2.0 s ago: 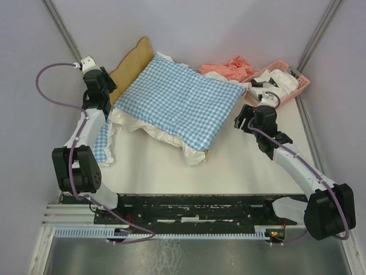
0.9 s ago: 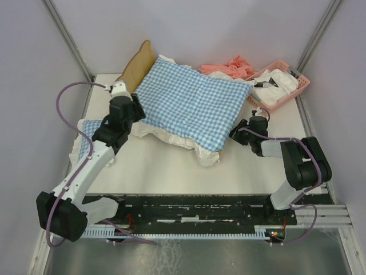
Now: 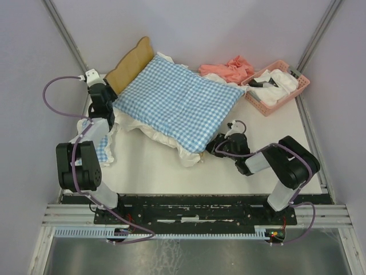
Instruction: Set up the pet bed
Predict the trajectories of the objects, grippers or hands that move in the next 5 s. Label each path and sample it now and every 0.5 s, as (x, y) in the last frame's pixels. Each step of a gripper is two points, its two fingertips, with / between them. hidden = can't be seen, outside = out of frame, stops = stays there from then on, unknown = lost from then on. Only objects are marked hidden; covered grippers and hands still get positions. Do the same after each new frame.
wooden pet bed frame: (170, 102) (165, 102) (166, 103) (166, 103) (164, 101) (162, 101) (157, 102) (155, 103) (158, 102) stops
blue gingham ruffled mattress: (177, 105) (172, 105) (173, 106) (173, 106) (171, 105) (170, 105) (163, 106) (160, 108) (164, 108) (167, 107) (168, 106)
robot's left gripper: (107, 91)/(112, 88) (104, 81)/(113, 76) (105, 85)/(114, 80) (104, 85)/(112, 80) (102, 81)/(108, 77) (100, 79)/(106, 75) (96, 75)/(102, 72) (97, 74)/(102, 71) (103, 74)/(108, 71) stops
robot's right gripper: (203, 147)/(207, 148) (191, 170)/(198, 169) (227, 113)/(244, 119) (236, 101)/(245, 111) (241, 106)/(244, 112) (237, 96)/(240, 102) (224, 99)/(228, 103) (222, 112)/(226, 115) (221, 119)/(226, 122) (226, 115)/(232, 118) (230, 106)/(236, 109)

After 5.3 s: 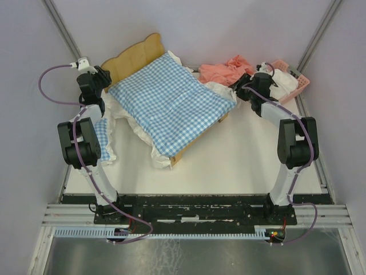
wooden pet bed frame: (161, 102) (160, 102) (159, 103) (158, 103) (157, 103) (156, 103) (152, 103) stops
blue gingham ruffled mattress: (168, 106) (167, 107) (165, 108) (164, 109) (164, 109) (164, 109) (159, 108) (158, 107) (159, 108) (158, 108) (156, 108)
robot's left gripper: (106, 73)/(111, 72) (107, 72)/(111, 71) (107, 73)/(111, 71) (113, 84)/(123, 77) (117, 113)/(126, 105) (121, 118)/(128, 111) (122, 120)/(127, 115) (122, 120)/(127, 116) stops
robot's right gripper: (229, 88)/(235, 91) (218, 99)/(223, 102) (217, 108)/(222, 109) (221, 107)/(234, 110) (210, 84)/(222, 88) (191, 97)/(201, 101) (192, 93)/(195, 95) (177, 102)/(185, 103) (193, 95)/(205, 99) (188, 103)/(197, 108) (189, 104)/(194, 108)

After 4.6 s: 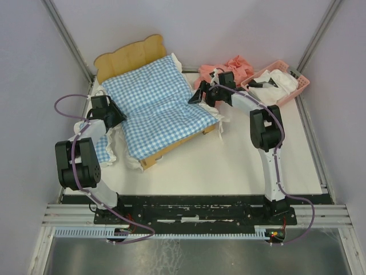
wooden pet bed frame: (151, 104) (149, 104) (152, 105) (167, 110) (176, 113) (176, 113) (176, 113) (177, 114) (177, 114) (182, 114) (194, 114)
blue gingham ruffled mattress: (158, 108) (156, 108) (158, 110) (168, 121) (173, 126) (172, 126) (171, 126) (171, 126) (171, 127) (174, 126) (184, 123)
salmon pink cloth: (224, 78) (224, 78) (224, 78) (231, 81) (237, 86) (238, 92) (240, 98) (241, 101) (242, 103) (244, 103) (248, 99)
robot's left gripper: (122, 120)/(126, 117) (120, 119)/(124, 117) (120, 119)/(124, 117) (130, 117)/(134, 115) (146, 103)/(152, 101) (118, 94)/(128, 86) (112, 134)/(120, 122) (115, 154)/(118, 147) (122, 153)/(123, 150) (121, 147)/(122, 143) (129, 130)/(130, 126)
robot's right gripper: (188, 103)/(196, 108) (189, 103)/(194, 108) (190, 102)/(194, 107) (196, 141)/(202, 144) (202, 149)/(209, 153) (188, 151)/(199, 154) (209, 120)/(228, 116) (220, 84)/(236, 80) (219, 81)/(221, 80) (231, 97)/(234, 95) (249, 108)/(253, 108)

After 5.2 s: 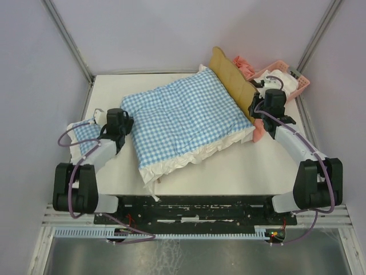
blue gingham ruffled mattress: (186, 121) (190, 114) (189, 114) (189, 113) (189, 113) (189, 113) (190, 112) (191, 111) stops
robot's left gripper: (131, 122)/(132, 118) (137, 109)/(139, 104) (120, 123)/(128, 111) (130, 141)/(140, 133) (131, 140)/(141, 134) (129, 139)/(137, 136) (136, 137)/(142, 136) (148, 138)/(152, 138) (158, 144)/(164, 145) (153, 140)/(159, 140) (160, 147)/(164, 148)
robot's right gripper: (251, 108)/(255, 108) (255, 110)/(263, 113) (255, 113)/(272, 117) (202, 132)/(216, 123) (161, 162)/(166, 145) (155, 160)/(155, 154) (166, 130)/(166, 130) (171, 123)/(171, 123) stops

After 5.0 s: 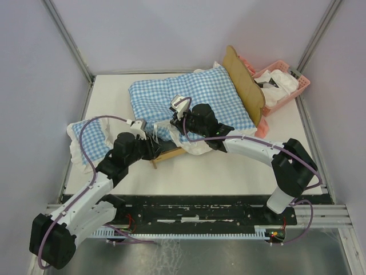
robot's left gripper: (160, 147)/(164, 148) (182, 156)/(184, 156) (168, 155)/(174, 156) (166, 166)/(172, 165) (145, 141)/(152, 141) (148, 138)/(157, 140) (153, 134)/(153, 134) (161, 135)/(161, 135) (160, 142)/(160, 142) (157, 138)/(157, 138) (156, 135)/(156, 135)

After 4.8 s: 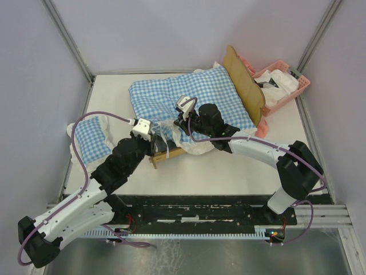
robot's left gripper: (156, 134)/(156, 134) (157, 145)/(157, 145) (160, 144)/(160, 144) (164, 142)/(164, 142) (166, 144)/(166, 144) (161, 146)/(161, 146) (164, 140)/(164, 140) (164, 147)/(164, 147) (157, 150)/(161, 150) (147, 152)/(151, 151) (150, 148)/(150, 148)
robot's right gripper: (175, 121)/(175, 121) (175, 121)/(175, 121) (175, 122)/(175, 122) (175, 122)/(175, 122) (175, 122)/(175, 122) (175, 122)/(175, 122) (175, 122)/(175, 122) (175, 123)/(175, 123) (174, 128)/(174, 128) (175, 132)/(175, 132) (176, 133)/(177, 131)

